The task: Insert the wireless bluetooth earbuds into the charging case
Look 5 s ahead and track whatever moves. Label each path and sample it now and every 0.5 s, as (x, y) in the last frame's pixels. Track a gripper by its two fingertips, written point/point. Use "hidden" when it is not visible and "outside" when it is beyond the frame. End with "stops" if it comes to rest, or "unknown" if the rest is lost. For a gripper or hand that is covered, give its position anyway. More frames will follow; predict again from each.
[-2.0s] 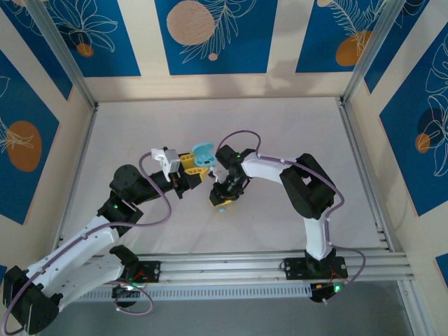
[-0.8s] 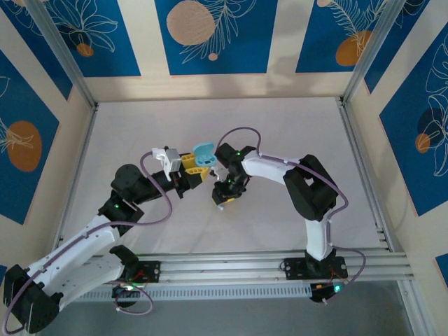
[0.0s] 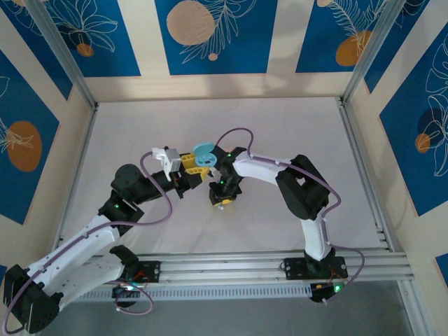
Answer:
blue earbud: (221, 207) (221, 207) (221, 207) (222, 207) (222, 207) (222, 207) (222, 200) (225, 183) (228, 175) stops
robot's right gripper: (216, 204)/(222, 203) (216, 205)/(222, 204) (218, 205)/(223, 204) (218, 205)/(223, 204) (218, 205)/(223, 204) (218, 205)/(223, 204) (220, 202)/(224, 201) (223, 175)/(224, 176) (225, 170)/(226, 171) stops

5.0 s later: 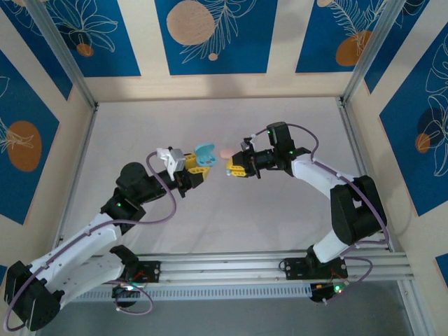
blue earbud: (229, 172) (222, 169) (216, 167) (209, 164) stops
robot's right gripper: (227, 167)/(228, 169) (233, 158)/(234, 160) (219, 159)/(220, 159) (208, 160)/(210, 160) (205, 158)/(207, 158) (204, 160)/(207, 159) (204, 159)/(208, 159) (204, 159)/(208, 158) (203, 160)/(207, 159) (204, 161)/(207, 160) (206, 158)/(210, 158)

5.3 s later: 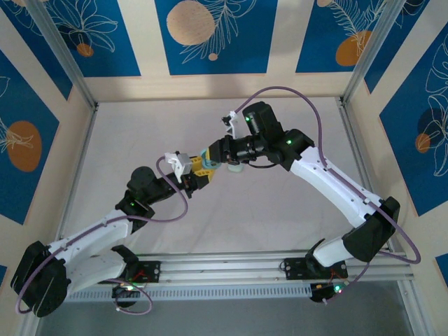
blue charging case: (211, 158) (210, 158) (210, 158) (206, 155) (199, 154) (189, 154) (182, 155) (184, 155) (186, 154) (188, 153) (191, 151)
blue earbud: (208, 163) (207, 163) (207, 163) (203, 160) (196, 159) (187, 160) (179, 160) (181, 160) (183, 159) (186, 158) (189, 156)
blue earbud: hidden hidden hidden hidden hidden hidden (195, 184) hidden hidden (218, 192) hidden
robot's left gripper: (209, 162)/(213, 168) (209, 161)/(213, 168) (209, 161)/(213, 168) (207, 159)/(211, 166) (196, 157)/(201, 164) (188, 156)/(193, 164) (183, 158)/(188, 165) (183, 158)/(188, 166) (185, 158)/(191, 165) (187, 157)/(193, 164) (191, 154)/(196, 161)
robot's right gripper: (207, 157)/(210, 157) (205, 158)/(208, 159) (205, 158)/(210, 159) (210, 151)/(218, 150) (242, 155)/(249, 158) (198, 168)/(205, 166) (189, 183)/(195, 177) (190, 185)/(195, 179) (193, 188)/(195, 184) (216, 191)/(220, 188) (231, 197)/(237, 195)

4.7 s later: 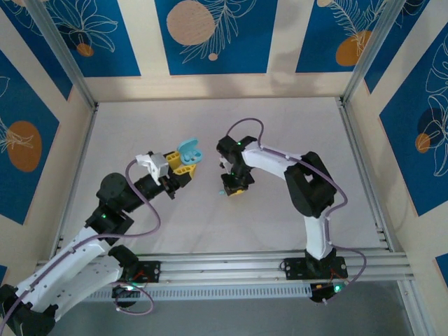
blue charging case: (190, 152) (191, 151) (187, 151) (188, 151) (188, 151) (188, 151) (188, 152) (188, 152) (190, 152) (199, 154) (212, 157)
blue earbud: (188, 157) (188, 156) (184, 157) (185, 157) (186, 157) (186, 157) (186, 158) (186, 158) (187, 158) (196, 158) (209, 162)
robot's left gripper: (189, 156)/(194, 163) (190, 154)/(195, 161) (186, 154)/(192, 162) (188, 154)/(193, 162) (188, 154)/(193, 162) (188, 155)/(193, 162) (188, 155)/(194, 162) (188, 155)/(194, 162) (188, 155)/(194, 162) (198, 158)/(203, 165) (211, 160)/(214, 167)
robot's right gripper: (231, 195)/(236, 193) (219, 189)/(227, 187) (212, 189)/(219, 186) (216, 194)/(223, 191) (219, 194)/(225, 191) (219, 196)/(224, 194) (218, 195)/(223, 194) (218, 195)/(223, 194) (219, 194)/(222, 193) (234, 158)/(238, 158) (226, 148)/(228, 148)

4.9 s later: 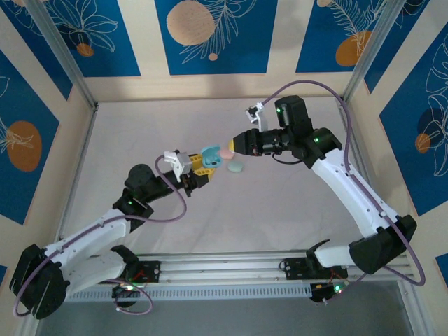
blue charging case: (211, 158) (212, 157) (212, 157) (212, 158) (212, 158) (212, 158) (213, 159) (215, 160) stops
robot's left gripper: (210, 160)/(214, 167) (211, 160)/(215, 167) (211, 160)/(215, 168) (211, 161)/(215, 168) (211, 161)/(215, 169) (211, 161)/(214, 168) (211, 161)/(214, 168) (216, 164)/(219, 171) (219, 165)/(222, 173) (217, 163)/(221, 170) (216, 159)/(220, 166)
robot's right gripper: (229, 147)/(232, 147) (219, 153)/(221, 153) (215, 156)/(218, 156) (214, 157)/(218, 156) (214, 157)/(219, 156) (214, 156)/(220, 154) (220, 153)/(227, 150) (224, 137)/(234, 138) (214, 145)/(223, 147) (215, 153)/(223, 155) (219, 160)/(223, 164)

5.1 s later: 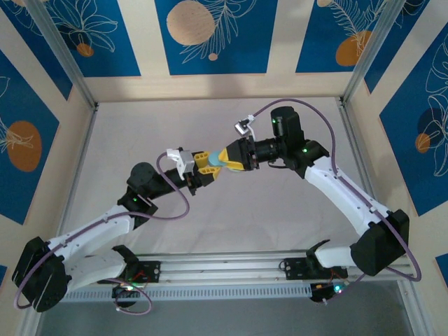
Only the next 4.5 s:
blue charging case: (218, 159) (218, 158) (224, 171) (231, 184) stops
robot's left gripper: (216, 158)/(220, 166) (217, 156)/(220, 165) (210, 151)/(222, 171) (191, 152)/(210, 169) (187, 153)/(208, 169) (183, 152)/(206, 166) (151, 149)/(177, 153) (130, 169)/(156, 171) (133, 165)/(157, 167) (128, 158)/(152, 158)
robot's right gripper: (219, 159)/(222, 163) (218, 157)/(219, 161) (225, 156)/(227, 158) (233, 183)/(236, 186) (227, 183)/(231, 187) (238, 179)/(249, 185) (295, 151)/(314, 155) (292, 161)/(308, 162) (282, 158)/(304, 157) (282, 157)/(305, 156)

